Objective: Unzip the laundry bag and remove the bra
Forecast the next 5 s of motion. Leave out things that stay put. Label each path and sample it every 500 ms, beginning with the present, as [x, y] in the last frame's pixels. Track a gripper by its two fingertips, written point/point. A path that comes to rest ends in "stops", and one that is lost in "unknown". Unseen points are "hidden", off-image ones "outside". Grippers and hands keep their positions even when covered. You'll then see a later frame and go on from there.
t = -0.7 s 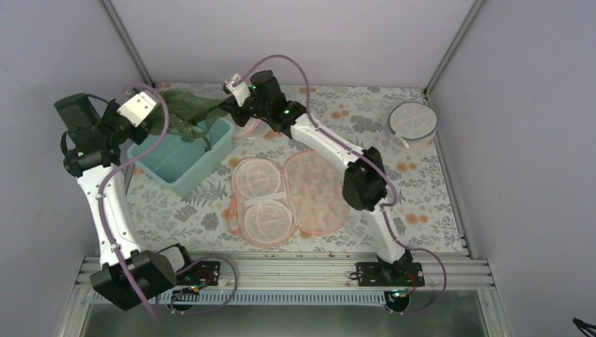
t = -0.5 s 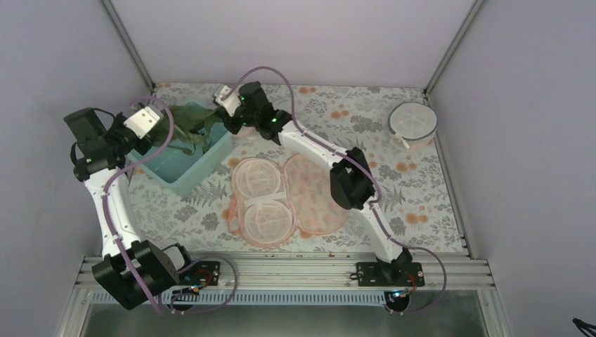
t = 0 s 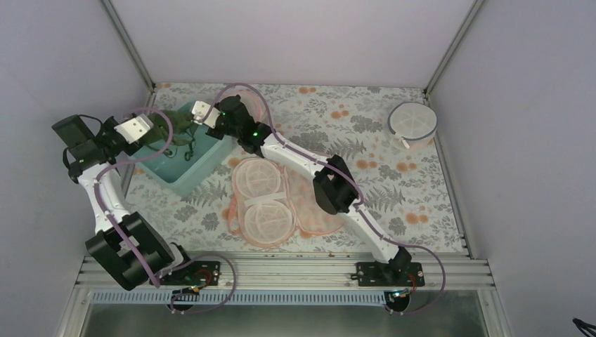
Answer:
dark green bra: [175, 128] [179, 135] [186, 142] [192, 146] [191, 152] [186, 157] [179, 160] stops
pink patterned mesh laundry bag: [289, 198] [289, 198] [289, 198] [289, 198] [289, 198] [289, 198] [289, 198] [289, 198] [289, 198] [299, 192] [306, 187]
robot's left gripper: [146, 118]/[146, 119] [157, 128]/[158, 128] [160, 127]/[161, 128] [164, 128]/[164, 129] [177, 148]/[177, 149] [171, 135]/[173, 162] [155, 126]/[158, 157] [156, 86]/[180, 121] [232, 167]/[248, 176] [237, 199]/[255, 197] [240, 197]/[257, 194]
robot's right gripper: [201, 113]/[202, 112] [204, 118]/[204, 116] [204, 129]/[208, 112] [202, 129]/[205, 108] [211, 107]/[218, 84] [212, 110]/[220, 88] [238, 96]/[256, 73] [314, 146]/[339, 142] [328, 185]/[349, 184] [340, 176]/[341, 176] [343, 149]/[344, 149]

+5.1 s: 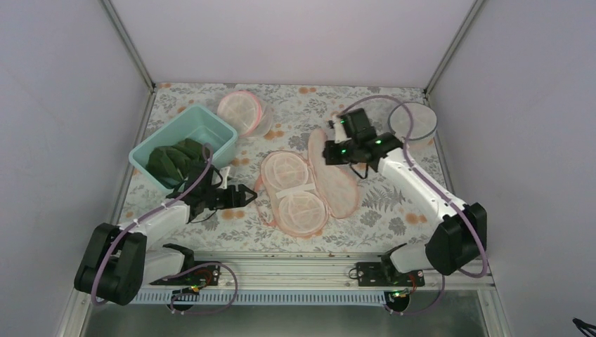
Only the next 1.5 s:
pink patterned mesh laundry bag: [307, 186] [294, 194] stops
robot's left gripper: [242, 198]/[256, 195] [245, 201]/[255, 200] [239, 177]/[250, 179] [209, 100]/[236, 119]
robot's right gripper: [324, 154]/[324, 154] [268, 185]/[274, 184] [286, 144]/[309, 135] [362, 136]/[391, 133]

